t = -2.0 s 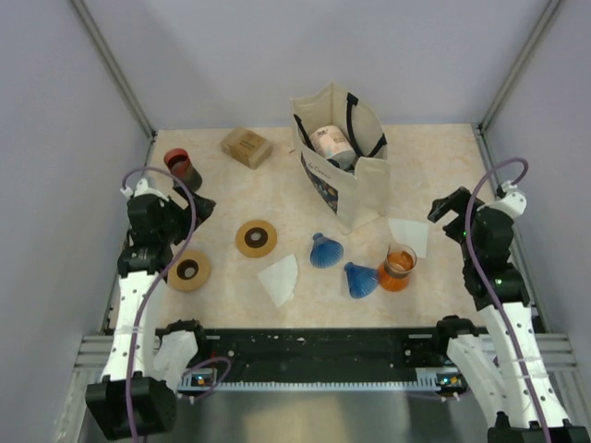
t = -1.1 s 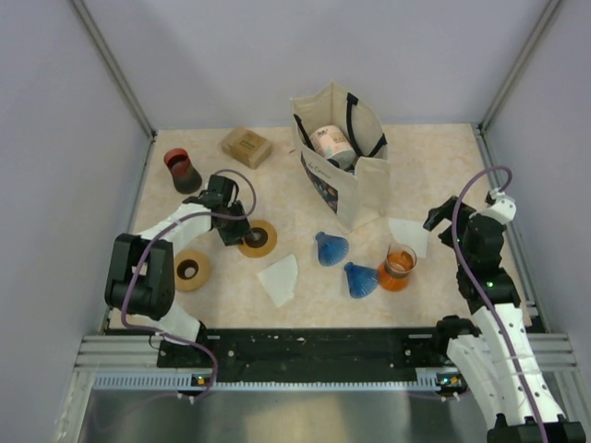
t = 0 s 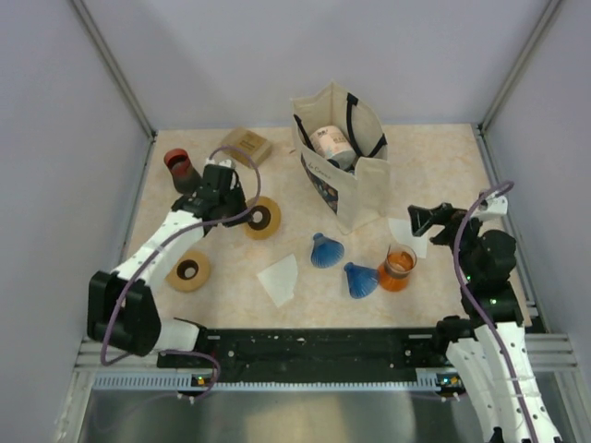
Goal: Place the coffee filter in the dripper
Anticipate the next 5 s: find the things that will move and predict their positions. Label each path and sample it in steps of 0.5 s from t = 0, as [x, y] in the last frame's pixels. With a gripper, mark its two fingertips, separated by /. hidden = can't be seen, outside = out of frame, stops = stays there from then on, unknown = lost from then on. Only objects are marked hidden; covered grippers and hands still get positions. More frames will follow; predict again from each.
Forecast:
wooden ring dripper holder: [261, 218] [294, 208] [299, 206] [301, 203] [303, 199] [304, 196] [296, 193] [256, 174] [200, 154] [175, 145] [173, 152]
robot's left gripper: [252, 217]/[252, 217] [284, 207]/[284, 207] [290, 207]/[290, 207] [264, 208]/[288, 201] [270, 205]/[287, 192] [286, 195]/[287, 194] [278, 196]/[279, 194] [222, 165]/[223, 163] [164, 149]/[164, 147] [164, 152]/[164, 150] [161, 161]/[160, 159]
robot's right gripper: [410, 205]/[439, 208] [313, 224]/[325, 207] [309, 208]/[311, 207] [316, 202]/[318, 199] [311, 205]/[312, 203] [310, 207]/[310, 205] [303, 223]/[310, 195] [310, 217]/[332, 180] [344, 208]/[379, 183] [341, 212]/[374, 187] [340, 213]/[373, 188]

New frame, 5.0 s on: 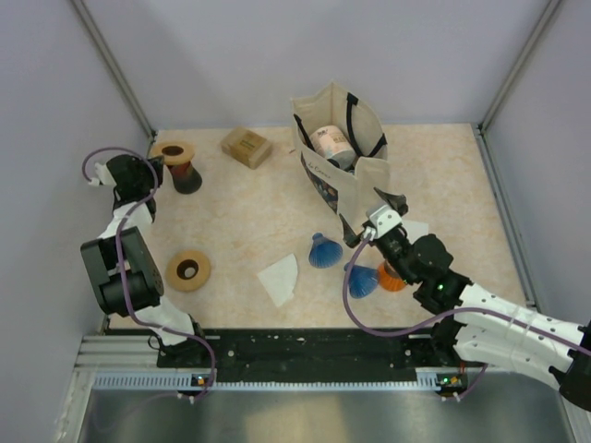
blue ribbed cone dripper: [325, 251] [325, 251] [325, 251] [325, 251] [325, 251] [325, 251] [325, 251] [325, 251] [323, 249] [323, 241] [288, 208]
robot's left gripper: [161, 160]/[161, 158] [162, 163]/[162, 160] [164, 174]/[163, 163] [161, 183]/[161, 155] [163, 195]/[167, 165] [260, 222]/[288, 222] [291, 240]/[314, 253] [304, 238]/[322, 249] [311, 240]/[320, 246] [314, 238]/[314, 238] [266, 205]/[266, 205]
robot's right gripper: [340, 213]/[373, 188] [341, 213]/[373, 188] [341, 213]/[373, 188] [341, 214]/[373, 189] [351, 205]/[388, 188] [365, 211]/[403, 200] [379, 218]/[416, 212] [385, 218]/[423, 214] stops

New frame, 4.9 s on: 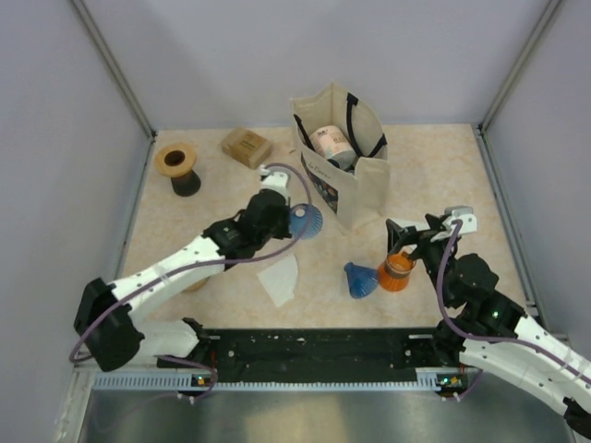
blue ribbed cone dripper: [305, 221] [217, 149] [174, 139] [165, 134] [166, 136] [167, 141] [169, 145] stops
robot's left gripper: [287, 219]/[287, 219] [205, 159]/[205, 159] [164, 155]/[164, 155] [159, 148]/[159, 148] [159, 151]/[159, 151] [163, 157]/[163, 157] [164, 159]/[164, 159] [165, 161]/[165, 161] [163, 163]/[164, 162] [156, 174]/[169, 147] [166, 182]/[186, 155]

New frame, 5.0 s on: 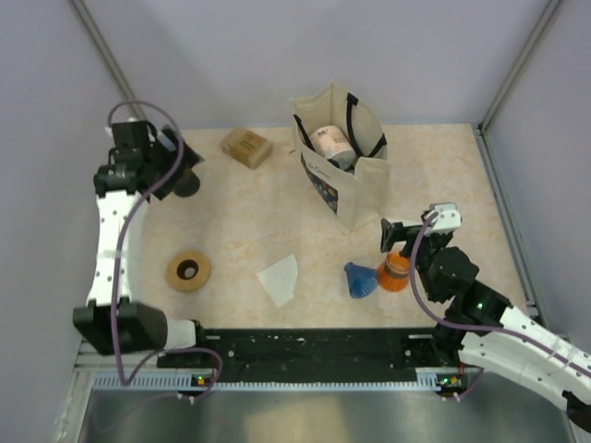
white paper coffee filter: [280, 280] [280, 280] [282, 280] [284, 281] [287, 281] [289, 278] [299, 261] [312, 268] [314, 270] [315, 273] [312, 275]
robot's left gripper: [178, 184]/[202, 160] [239, 260]/[263, 246] [259, 274]/[279, 258] [264, 275]/[282, 260] [266, 277]/[285, 261] [269, 278]/[288, 261] [258, 273]/[279, 258] [262, 252]/[283, 241] [282, 253]/[302, 250] [286, 267]/[310, 269] [285, 267]/[309, 270]
robot's right gripper: [382, 219]/[420, 214] [327, 237]/[356, 224] [296, 260]/[320, 255] [295, 272]/[316, 274] [286, 273]/[303, 275] [288, 273]/[295, 274] [297, 263]/[297, 262] [313, 277]/[312, 276] stops

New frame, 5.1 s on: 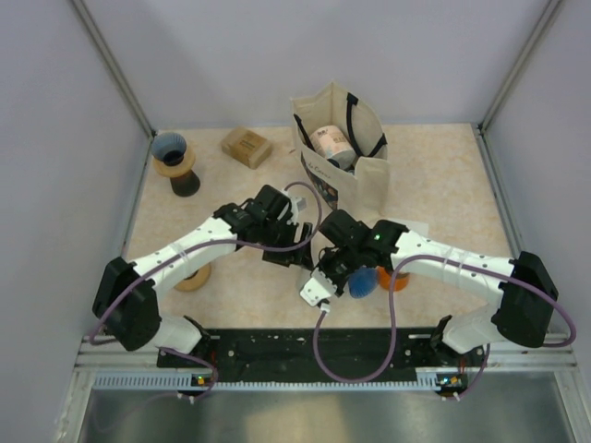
white paper coffee filter: [311, 275] [308, 273] [309, 260] [305, 258] [303, 259] [293, 256] [264, 218] [219, 178] [197, 160] [174, 141] [168, 137]
robot's left gripper: [290, 266]/[313, 268] [300, 277]/[309, 278] [292, 268]/[294, 268] [287, 263]/[289, 264] [286, 262]/[287, 262] [285, 255]/[285, 255] [254, 217]/[254, 217] [190, 164]/[190, 164] [163, 143]/[163, 143] [158, 137]/[158, 137] [160, 150]/[160, 150]
robot's right gripper: [314, 280]/[314, 280] [316, 277]/[316, 276] [317, 274]/[317, 273] [317, 273]/[316, 272] [317, 273]/[317, 272] [321, 269]/[300, 240] [321, 243]/[328, 206] [333, 210]/[366, 187] [342, 207]/[377, 190] [345, 208]/[381, 191] [347, 208]/[382, 191]

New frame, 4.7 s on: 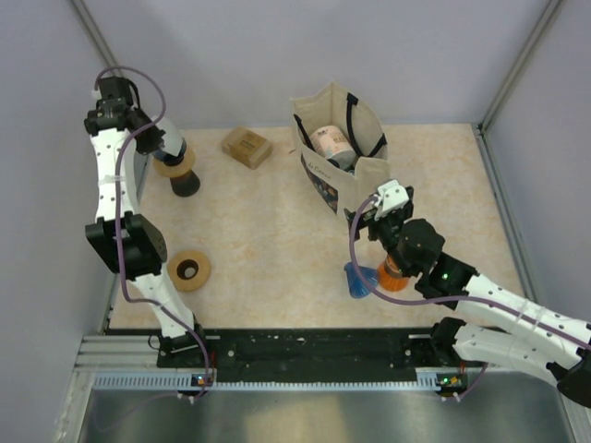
robot's left gripper: [161, 146]/[161, 146] [160, 151]/[160, 151] [159, 150]/[162, 148] [158, 151]/[165, 145] [150, 146]/[167, 132] [153, 124]/[179, 105] [165, 133]/[179, 124] [161, 142]/[175, 133] [162, 146]/[175, 139] [161, 151]/[175, 144] [162, 154]/[176, 146]

